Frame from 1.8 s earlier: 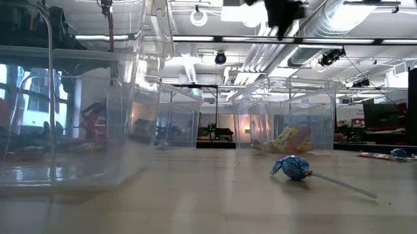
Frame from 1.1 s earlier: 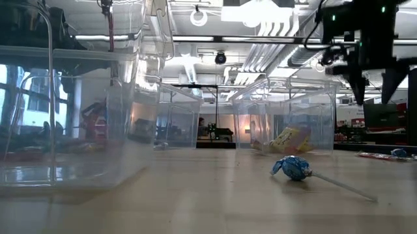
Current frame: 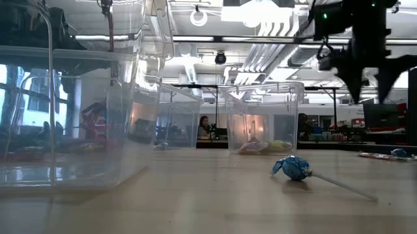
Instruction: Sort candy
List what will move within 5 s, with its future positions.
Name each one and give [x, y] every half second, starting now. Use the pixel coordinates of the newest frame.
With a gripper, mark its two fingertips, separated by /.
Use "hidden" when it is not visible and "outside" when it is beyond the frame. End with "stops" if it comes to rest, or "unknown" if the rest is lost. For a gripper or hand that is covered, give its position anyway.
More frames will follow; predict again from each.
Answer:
blue lollipop: [401, 153] [401, 153] [386, 153] [383, 153] [385, 153] [383, 152] [347, 138] [281, 106] [215, 73] [173, 61] [174, 110]
red wrapped candy: [379, 156] [379, 156] [360, 153] stops
robot's right gripper: [359, 105]/[382, 105] [383, 146]/[406, 142] [365, 157]/[386, 155] [383, 148]/[403, 142] [374, 150]/[393, 146] [387, 164]/[401, 162] [385, 142]/[385, 141] [291, 67]/[291, 67] [200, 51]/[200, 51] [164, 68]/[165, 69] [164, 57]/[173, 67]

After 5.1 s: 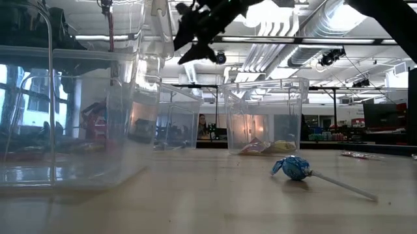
blue lollipop: [309, 173] [309, 173] [309, 173] [309, 173] [309, 173] [309, 173] [302, 128] [231, 44] [175, 51] [162, 144] [162, 146]
robot's right gripper: [169, 52]/[178, 63] [249, 24]/[255, 37] [309, 59]/[314, 69] [284, 133]/[294, 140] [278, 140]/[296, 155] [282, 166]/[307, 181] [298, 172]/[301, 174] [215, 10]/[217, 13] [166, 38]/[168, 41] [158, 51]/[167, 64] [154, 35]/[163, 50]

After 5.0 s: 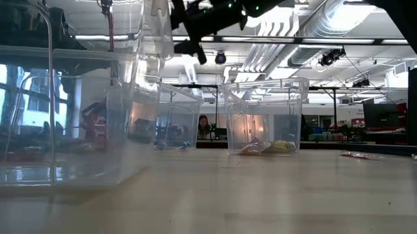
clear bin with yellow candy: [264, 117] [264, 117] [265, 117] [272, 118] [288, 119] [297, 120] stops
clear bin with blue lollipops: [167, 116] [167, 116] [167, 116] [167, 116] [167, 116] [167, 116] [168, 116] [169, 116] [168, 116] [176, 114] [194, 114]
blue lollipop: [182, 146] [182, 146] [182, 146] [182, 146] [182, 146] [182, 146] [183, 146] [182, 146] [182, 145] [174, 143] [199, 145]
blue lollipop: [162, 146] [162, 146] [162, 146] [162, 146] [162, 146] [162, 146] [163, 146] [164, 145] [164, 144] [163, 141] [195, 145]
robot's right gripper: [154, 35]/[163, 50] [198, 62]/[203, 65] [218, 74]/[218, 74] [252, 103]/[252, 103] [280, 90]/[280, 90] [168, 49]/[168, 49] [170, 83]/[170, 83] [201, 91]/[201, 91] [182, 67]/[182, 67] [175, 102]/[175, 102] [228, 86]/[228, 86]

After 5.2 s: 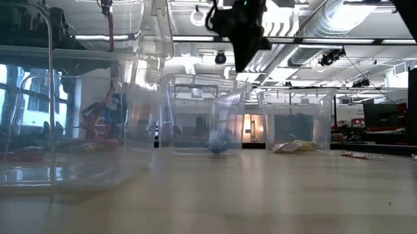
empty clear plastic bin: [77, 94] [77, 94] [77, 94] [77, 94] [77, 94] [77, 94] [89, 93] [138, 93] [142, 93] stops
robot's left gripper: [109, 55]/[109, 55] [109, 55]/[109, 55] [109, 53]/[109, 53] outside outside outside outside outside outside outside outside
robot's right gripper: [240, 73]/[240, 73] outside [186, 23]/[186, 23] [192, 27]/[192, 27] [210, 5]/[210, 5] [221, 12]/[221, 12] [228, 15]/[228, 15] [243, 12]/[243, 12] stops

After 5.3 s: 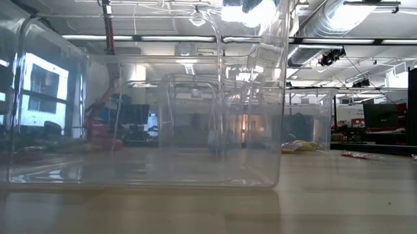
empty clear plastic bin: [142, 93] [142, 93] [142, 93] [142, 93] [142, 93] [142, 93] [145, 93] [148, 93] [155, 93] stops
robot's left gripper: outside outside [156, 33]/[156, 31] [176, 67]/[182, 62] [84, 7]/outside outside outside outside outside outside [131, 8]/[131, 5]
robot's right gripper: [245, 14]/[245, 14] [246, 15]/[246, 15] [246, 15]/[246, 15] [246, 15]/[246, 15] [246, 15]/[246, 15] [246, 19]/[246, 19] [247, 23]/[247, 23] [250, 24]/[250, 24] stops

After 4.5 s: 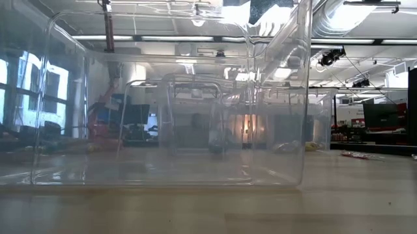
robot's left gripper: outside [131, 8]/[131, 5] [183, 55]/[186, 53] [147, 37]/[149, 20] outside outside outside outside outside [138, 15]/[140, 11] [191, 64]/[195, 61]
robot's right gripper: [251, 25]/[251, 25] [251, 25]/[251, 25] [239, 19]/[239, 19] [240, 20]/[240, 20] [242, 22]/[242, 22] [244, 29]/[244, 29] [243, 31]/[243, 31] [243, 30]/[243, 30] [243, 30]/[243, 30] [231, 35]/[231, 35] [228, 16]/[228, 16]

